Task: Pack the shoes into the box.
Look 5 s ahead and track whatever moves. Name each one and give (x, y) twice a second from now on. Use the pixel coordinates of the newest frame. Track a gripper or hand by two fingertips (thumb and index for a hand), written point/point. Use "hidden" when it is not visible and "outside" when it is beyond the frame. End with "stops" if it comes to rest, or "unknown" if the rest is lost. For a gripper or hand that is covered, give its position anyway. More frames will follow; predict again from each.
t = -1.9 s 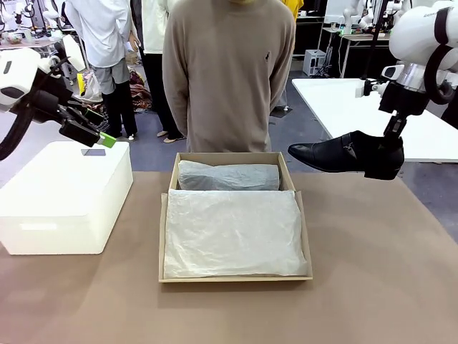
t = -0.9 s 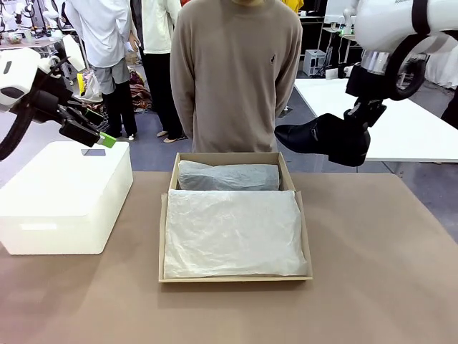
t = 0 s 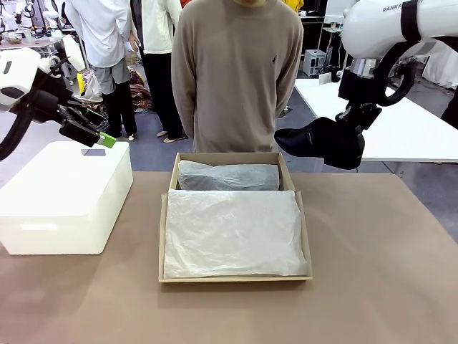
black leather shoe: (323, 142) (313, 137) (303, 140) (300, 142) (292, 144) (279, 145) (263, 145) (253, 146) (247, 149) (236, 152) (233, 152)
robot's right gripper: (350, 146)/(349, 147) (338, 143)/(336, 144) (324, 146)/(322, 146) (321, 148)/(319, 148) (318, 150)/(316, 150) (289, 154)/(287, 154) (264, 152)/(262, 152) (266, 154)/(264, 154) (255, 158)/(253, 157) (225, 165)/(224, 164) (222, 164)/(221, 163)

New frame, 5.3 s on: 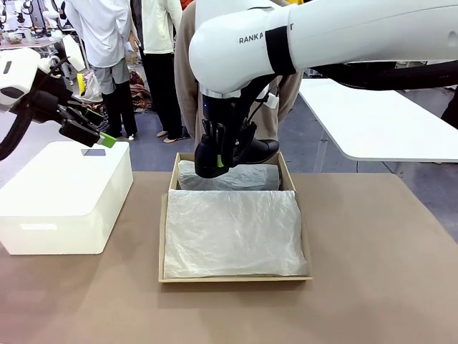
black leather shoe: (233, 153) (235, 158) (231, 163) (229, 168) (229, 172) (231, 176) (231, 181) (230, 186) (229, 189) stops
robot's right gripper: (222, 165)/(221, 164) (217, 170)/(217, 169) (207, 173)/(207, 171) (207, 175)/(207, 174) (206, 182)/(206, 181) (206, 184)/(206, 183) (206, 187)/(206, 184) (202, 179)/(204, 167) (202, 174)/(205, 152) (202, 174)/(205, 152) (210, 169)/(206, 148)

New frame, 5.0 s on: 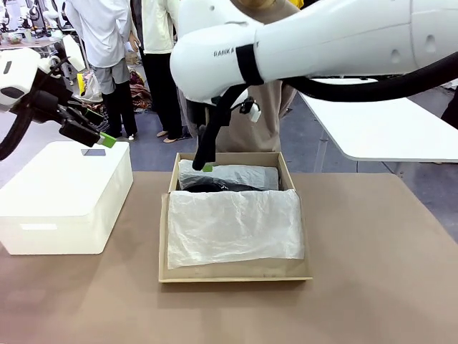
white tissue paper: (234, 226) (234, 226) (234, 226) (234, 226) (234, 226) (234, 226) (234, 226) (234, 225) (234, 223) (232, 198) (231, 167)
hand on the left: outside (190, 161)/(185, 168) (202, 147)/(196, 154) (212, 150)/(206, 158) (217, 181)/(213, 190) (220, 185)/(218, 191) (218, 191)/(213, 198) (219, 207)/(213, 220) (223, 227)/(221, 248) (223, 193)/(227, 207) (224, 140)/(226, 146)
robot's right gripper: (210, 169)/(206, 148) (264, 151)/(238, 135) (306, 147)/(268, 144) (307, 147)/(269, 145) (311, 140)/(272, 140) (340, 132)/(305, 136) (356, 137)/(329, 146) (354, 141)/(330, 150) (354, 141)/(331, 151) (360, 146)/(347, 159) (358, 155)/(352, 171)

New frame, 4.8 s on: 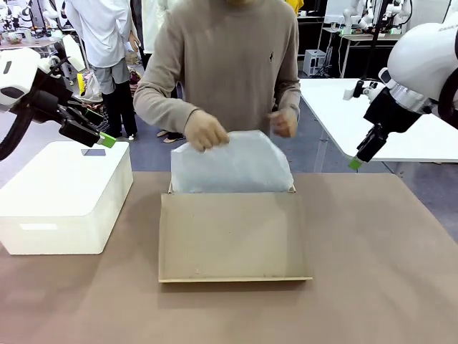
white tissue paper: (231, 164) (231, 170) (230, 176) stops
hand on the left: (225, 138)/(228, 142) (224, 142)/(224, 152) (221, 148)/(217, 162) (210, 162)/(203, 167) (212, 149)/(205, 156) (216, 133)/(209, 135) (198, 153)/(193, 158) outside outside outside outside
hand on the right: (268, 116)/(272, 123) (252, 132)/(255, 142) (238, 142)/(243, 159) (233, 135)/(249, 166) (244, 137)/(260, 162) (281, 126)/(286, 132) outside outside outside outside outside
robot's right gripper: (360, 152)/(352, 167) (357, 156)/(351, 172) (350, 159)/(346, 172) (335, 167)/(335, 172) (334, 175)/(334, 175) (334, 176)/(334, 176) (333, 181)/(333, 181) (329, 199)/(329, 199) (331, 207)/(331, 207) (330, 208)/(331, 208) (326, 212)/(326, 212)

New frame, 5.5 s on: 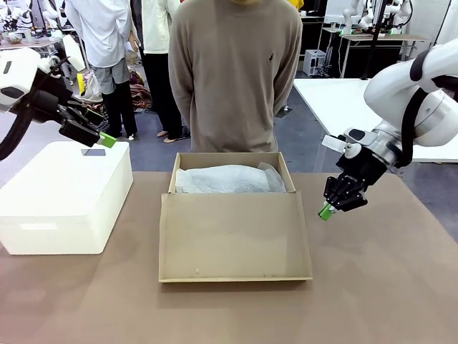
cardboard shoebox with hinged lid: (234, 219) (234, 219) (234, 219) (234, 219) (234, 219) (234, 219) (235, 216) (235, 206) (231, 188) (232, 167) (232, 188)
robot's right gripper: (323, 218)/(323, 218) (320, 224)/(320, 224) (311, 229)/(312, 229) (308, 233)/(308, 234) (303, 234)/(303, 234) (299, 236)/(299, 236) (296, 228)/(297, 228) (295, 212)/(295, 212) (293, 194)/(293, 195) (290, 178)/(290, 178) (286, 167)/(286, 168)

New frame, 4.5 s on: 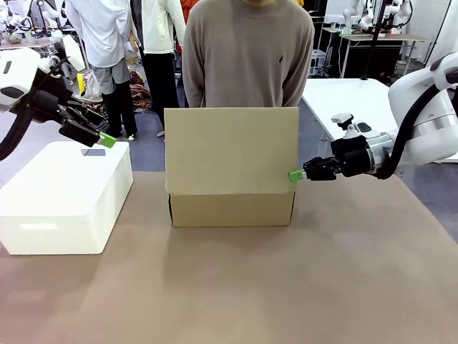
cardboard shoebox with hinged lid: (232, 167) (232, 188) stops
robot's left gripper: (112, 143)/(102, 122) (112, 143)/(102, 122) (112, 143)/(102, 122) (112, 143)/(102, 122) (112, 143)/(102, 122) (112, 143)/(102, 122) (119, 134)/(106, 115) (135, 141)/(123, 127) (159, 139)/(154, 135) (161, 136)/(160, 136) (160, 135)/(160, 135)
robot's right gripper: (290, 178)/(290, 178) (286, 167)/(286, 168) (287, 169)/(287, 169) (287, 167)/(287, 167) (296, 161)/(296, 162) (312, 163)/(309, 167) (332, 177)/(325, 186) (339, 174)/(331, 184) (345, 167)/(337, 179) stops

